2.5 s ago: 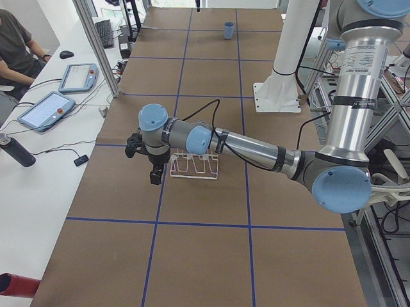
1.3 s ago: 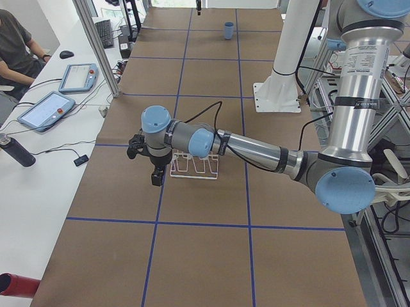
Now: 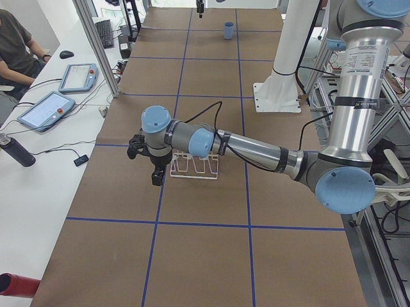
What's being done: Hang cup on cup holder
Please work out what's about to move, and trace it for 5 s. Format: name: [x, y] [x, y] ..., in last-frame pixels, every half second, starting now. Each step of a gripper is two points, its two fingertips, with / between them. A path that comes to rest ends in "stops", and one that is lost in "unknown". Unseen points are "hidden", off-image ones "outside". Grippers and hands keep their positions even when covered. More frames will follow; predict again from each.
light blue cup: [229, 31] [229, 31] [229, 31] [229, 31] [229, 31] [229, 31] [229, 31] [228, 30] [226, 29] [210, 28] [192, 26]
robot's left gripper: [160, 183]/[167, 164] [160, 183]/[167, 164] [160, 183]/[167, 164] [161, 184]/[167, 165] [164, 188]/[169, 168] [165, 187]/[170, 167] [167, 184]/[171, 164] [167, 182]/[171, 162] [166, 181]/[170, 161] [163, 169]/[167, 150] [159, 144]/[162, 127]
robot's right gripper: [200, 17]/[197, 12] [207, 15]/[204, 11] [217, 17]/[213, 12] [224, 21]/[220, 17] [226, 22]/[221, 18] [227, 23]/[223, 19] [228, 24]/[223, 20] [227, 26]/[225, 24] [224, 23]/[224, 22] [213, 21]/[212, 21] [193, 22]/[193, 22]

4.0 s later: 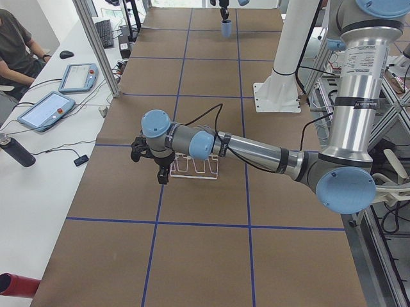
light blue cup: [226, 29] [209, 27] [192, 26] [182, 26] [181, 33] [181, 40] [184, 44] [191, 45] [198, 45] [201, 44] [203, 42]
robot's left gripper: [166, 181]/[170, 161] [163, 168]/[166, 149] [159, 143]/[162, 125] [157, 128]/[159, 112] [158, 119]/[160, 103] [163, 106]/[162, 88] [167, 91]/[165, 74] [179, 80]/[175, 62] [188, 73]/[184, 55] [193, 63]/[187, 45] [197, 58]/[191, 41]
robot's right gripper: [224, 22]/[223, 22] [211, 21]/[211, 21] [192, 22]/[192, 22] [183, 22]/[183, 22] [180, 33]/[180, 33] [182, 40]/[182, 41] [186, 45]/[186, 46] [194, 48]/[194, 48] [200, 47]/[200, 48] [203, 47]/[203, 47] [204, 44]/[204, 45]

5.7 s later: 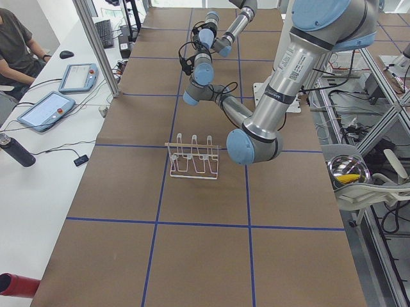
light blue cup: [206, 38] [206, 38] [207, 38] [208, 38] [208, 39] [203, 43] [184, 60] [163, 82] [167, 97] [178, 109] [181, 118]
robot's left gripper: [204, 55]/[197, 39] [207, 54]/[200, 38] [208, 53]/[202, 38] [209, 51]/[204, 38] [210, 50]/[205, 39] [205, 53]/[201, 41] [184, 66]/[183, 52] [163, 88]/[163, 74] [163, 100]/[164, 88] [176, 108]/[179, 99] [178, 117]/[182, 109]
robot's right gripper: [207, 44]/[207, 45] [208, 44]/[208, 45] [209, 44]/[209, 45] [209, 44]/[209, 45] [206, 36]/[210, 47] [201, 29]/[203, 44] [193, 33]/[190, 43] [179, 32]/[176, 34] [175, 28]/[172, 24] [178, 19]/[175, 15] [183, 18]/[180, 14]

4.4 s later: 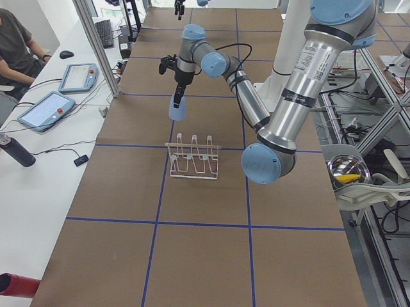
light blue cup: [177, 108] [181, 117] [182, 123] [182, 127] [181, 131] [180, 135] [180, 138] [180, 140] stops
robot's left gripper: [175, 107]/[178, 98] [179, 116]/[183, 108] [179, 122]/[183, 114] [177, 126]/[181, 117] [177, 130]/[181, 121] [177, 135]/[180, 126] [176, 138]/[179, 129] [176, 140]/[180, 127] [169, 136]/[175, 123] [152, 154]/[163, 140] [145, 171]/[157, 154]
robot's right gripper: [178, 20]/[174, 15] [183, 18]/[180, 14] [184, 19]/[181, 14] [184, 19]/[181, 15] [184, 19]/[182, 15] [184, 19]/[182, 15] [185, 20]/[182, 15] [185, 20]/[182, 16] [184, 19]/[181, 15] [184, 12]/[182, 7] [192, 7]/[191, 2]

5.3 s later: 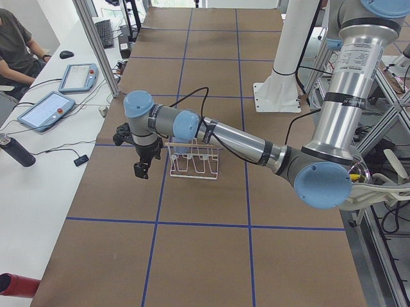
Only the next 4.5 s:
robot's left gripper: [146, 177]/[157, 159] [154, 194]/[167, 177] [157, 197]/[168, 178] [156, 199]/[168, 179] [153, 209]/[165, 188] [157, 203]/[166, 182] [176, 213]/[181, 191] [190, 218]/[195, 196] [186, 209]/[193, 187] [186, 206]/[193, 185]

